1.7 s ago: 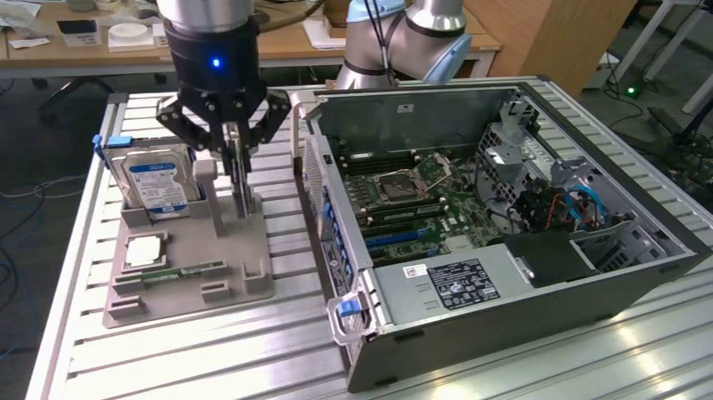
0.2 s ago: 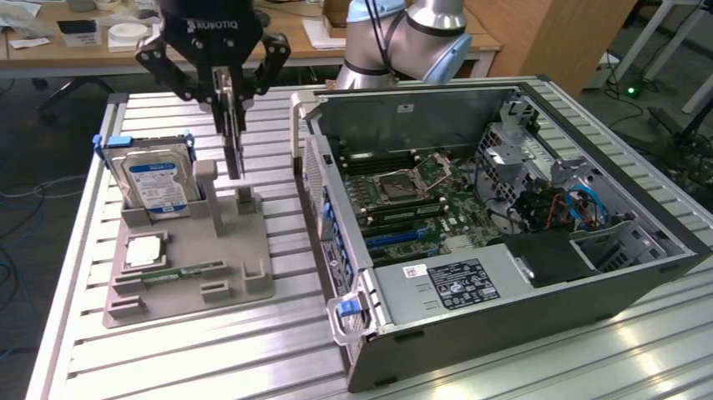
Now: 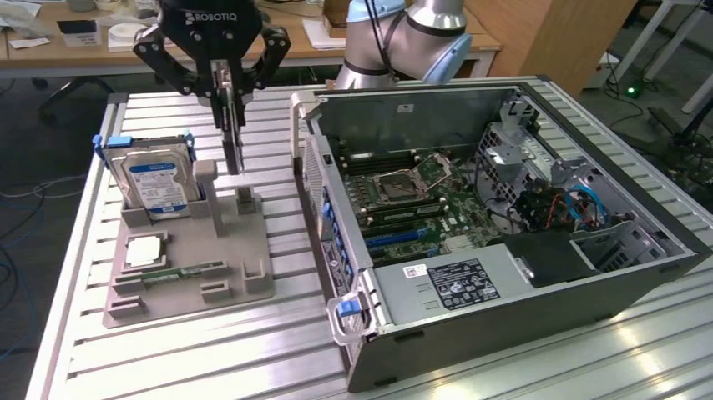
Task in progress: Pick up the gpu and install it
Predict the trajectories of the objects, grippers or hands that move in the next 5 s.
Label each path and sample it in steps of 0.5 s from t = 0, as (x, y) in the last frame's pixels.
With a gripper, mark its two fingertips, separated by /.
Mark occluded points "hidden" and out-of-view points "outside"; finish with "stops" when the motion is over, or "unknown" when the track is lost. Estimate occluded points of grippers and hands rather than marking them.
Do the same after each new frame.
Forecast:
graphics card: (231, 129) (234, 129) (242, 128) (254, 128) (270, 127) (285, 126) (301, 125) (317, 124) (335, 122) (355, 120) (374, 119)
gripper: (238, 122)/(222, 124) (239, 122)/(223, 123) (252, 121)/(236, 122) (260, 123)/(244, 124) (265, 125)/(249, 126) (280, 123)/(264, 124) (300, 121)/(284, 122) (319, 120)/(304, 121) (338, 119)/(324, 120) (357, 118)/(343, 118) (375, 116)/(362, 117)

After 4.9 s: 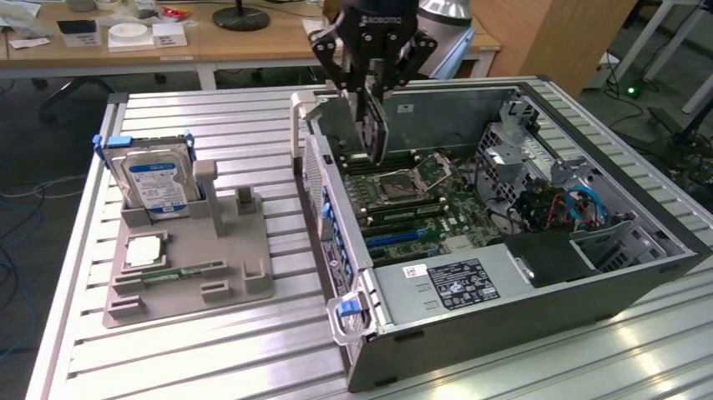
graphics card: (371, 119) (388, 118) (405, 117) (423, 116) (440, 114) (456, 113) (468, 113) (477, 112) stops
gripper: (372, 117)/(358, 118) (389, 116)/(376, 117) (406, 115)/(393, 116) (423, 114)/(410, 115) (437, 114)/(425, 115) (454, 114)/(442, 115) (469, 114)/(458, 115) (478, 114)/(466, 115) stops

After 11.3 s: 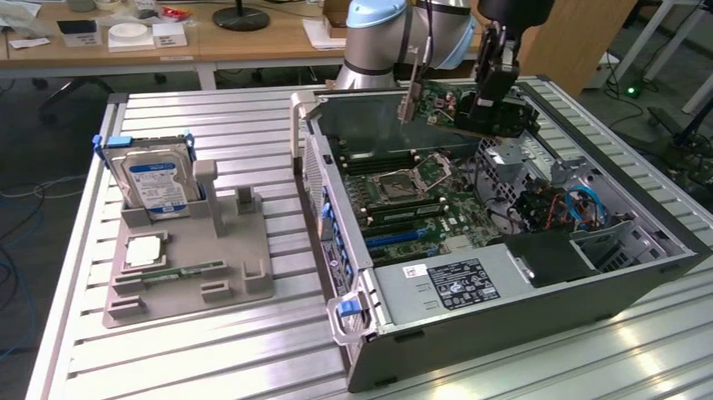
graphics card: (469, 110) (469, 110) (468, 110) (468, 110) (467, 111) (465, 113) (463, 116) (461, 119) (458, 122) (452, 126) (446, 130)
gripper: (476, 112)/(477, 119) (476, 111)/(477, 118) (475, 111)/(478, 118) (474, 111)/(479, 118) (473, 111)/(479, 119) (473, 111)/(479, 119) (468, 113)/(473, 120) (468, 118)/(473, 125) (465, 123)/(471, 131) (456, 128)/(461, 135) (453, 129)/(459, 137)

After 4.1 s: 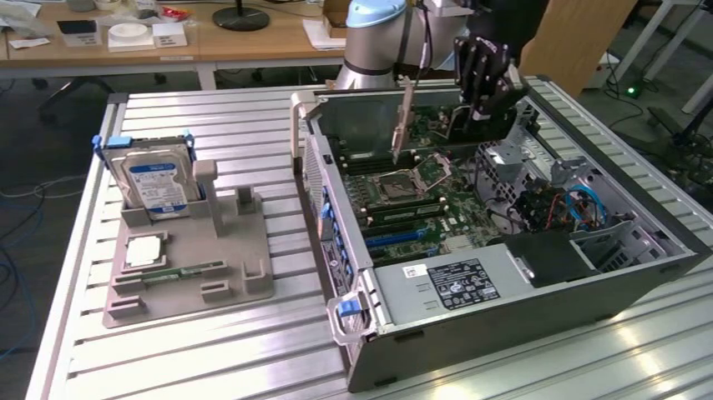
graphics card: (458, 122) (450, 127) (445, 131) (441, 136) (439, 142) (436, 149) (434, 156) (431, 159) (430, 163) (429, 169) (426, 174)
gripper: (463, 124)/(469, 132) (455, 128)/(461, 136) (453, 130)/(459, 138) (447, 136)/(452, 144) (444, 142)/(449, 150) (446, 151)/(451, 159) (443, 156)/(448, 164) (441, 160)/(446, 168) (438, 163)/(443, 172) (439, 169)/(444, 178) (435, 175)/(440, 183)

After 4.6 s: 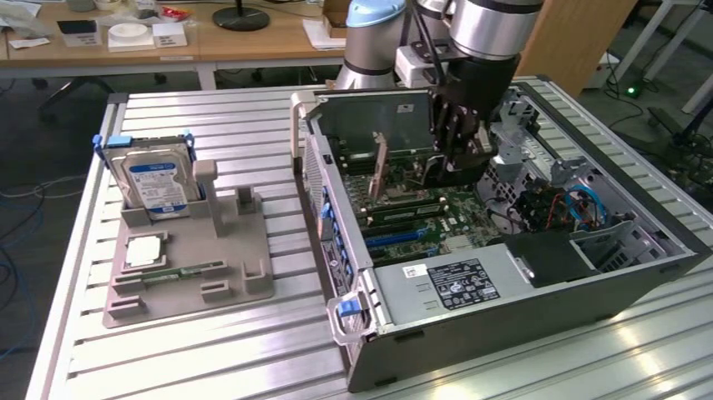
graphics card: (429, 170) (426, 175) (423, 180) (420, 185) (416, 189) (413, 194) (410, 198) (407, 203) (404, 206) (401, 210) (398, 214)
gripper: (439, 170)/(444, 179) (433, 176)/(438, 184) (429, 180)/(434, 189) (429, 185)/(433, 194) (425, 190)/(430, 199) (420, 195)/(425, 204) (418, 199)/(423, 208) (417, 203)/(421, 212) (413, 207)/(417, 216) (412, 210)/(416, 219) (410, 213)/(414, 222)

